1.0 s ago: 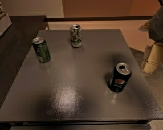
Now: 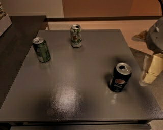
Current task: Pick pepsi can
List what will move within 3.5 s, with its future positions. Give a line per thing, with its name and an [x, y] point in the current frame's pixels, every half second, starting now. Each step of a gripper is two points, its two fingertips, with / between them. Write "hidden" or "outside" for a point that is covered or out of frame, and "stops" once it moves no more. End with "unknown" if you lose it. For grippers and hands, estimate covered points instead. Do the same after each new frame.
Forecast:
dark blue Pepsi can: [120, 77] [120, 77] [120, 77] [120, 77] [119, 77] [116, 72] [113, 61] [110, 54]
robot gripper: [132, 39]/[142, 84] [126, 46]/[137, 91] [120, 51]/[133, 95] [117, 59]/[126, 90] [114, 66]/[119, 84] [112, 59]/[116, 78] [108, 47]/[112, 68] [105, 39]/[108, 60]

